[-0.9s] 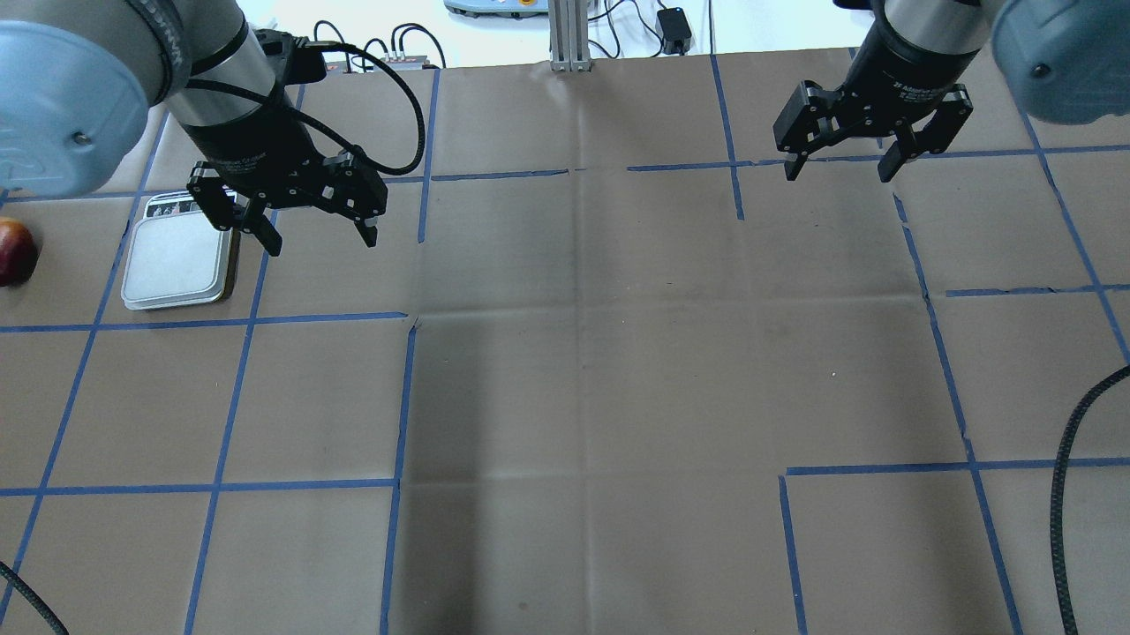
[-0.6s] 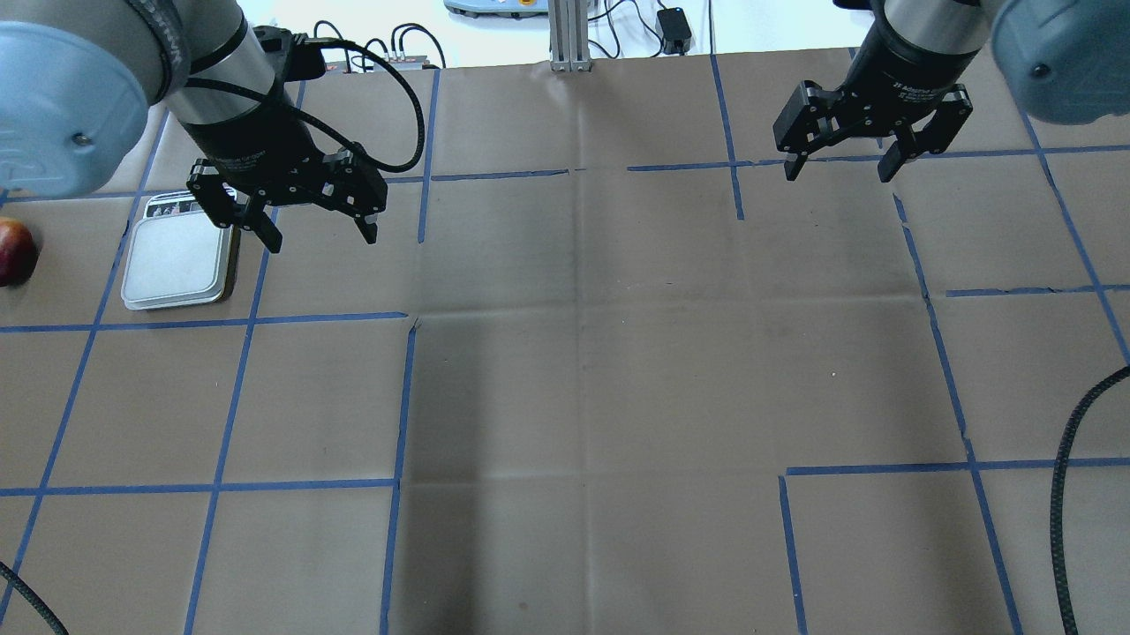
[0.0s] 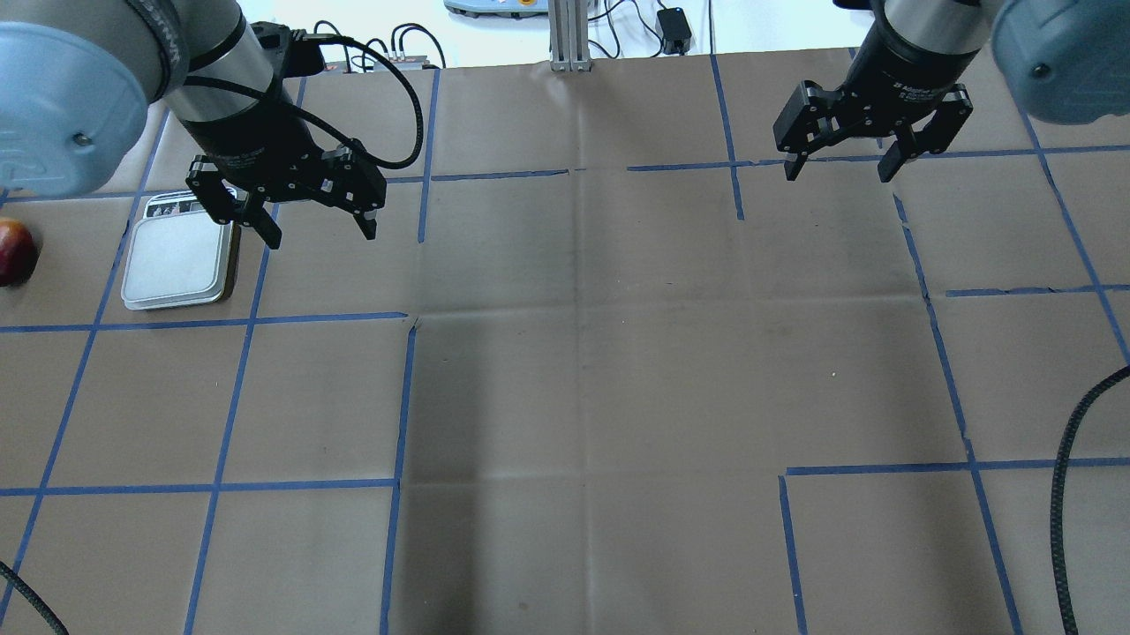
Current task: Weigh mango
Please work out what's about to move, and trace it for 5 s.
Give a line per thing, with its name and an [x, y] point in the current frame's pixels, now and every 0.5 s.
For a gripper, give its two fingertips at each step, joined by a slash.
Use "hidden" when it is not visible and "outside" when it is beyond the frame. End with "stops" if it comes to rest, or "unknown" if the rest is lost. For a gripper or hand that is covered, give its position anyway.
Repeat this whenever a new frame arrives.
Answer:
red mango: [12, 250] [12, 250] [12, 250] [12, 250] [12, 250] [12, 250] [12, 250] [12, 250] [10, 248] [2, 229] [25, 206]
robot's left gripper: [282, 243]/[368, 234] [207, 215]/[292, 198] [58, 198]/[136, 185] outside/[19, 188] outside outside outside outside/[23, 267] outside/[23, 270] outside/[3, 258] [4, 229]/[44, 229]

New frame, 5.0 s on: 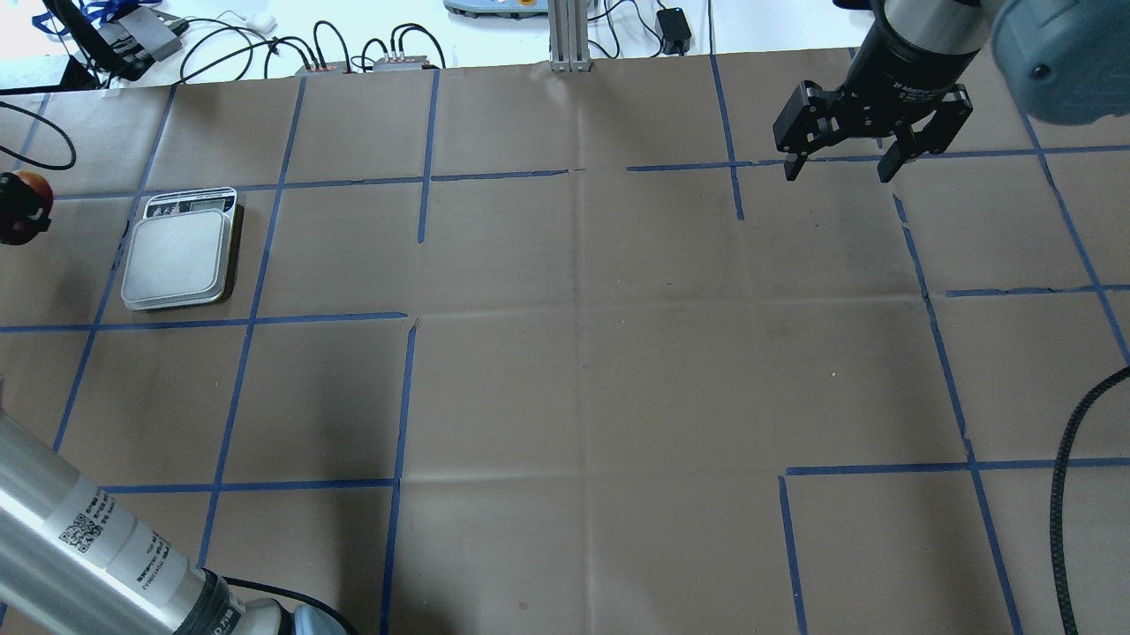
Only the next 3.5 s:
red mango: [25, 206] [128, 229] [161, 238] stops
robot's left gripper: [4, 229]/[44, 229] [118, 249]/[160, 244] [148, 255]/[189, 250] [144, 255]/[192, 250] [109, 231]/[171, 225] [128, 217]/[201, 206] [225, 231]/[308, 214] [281, 236]/[366, 218]

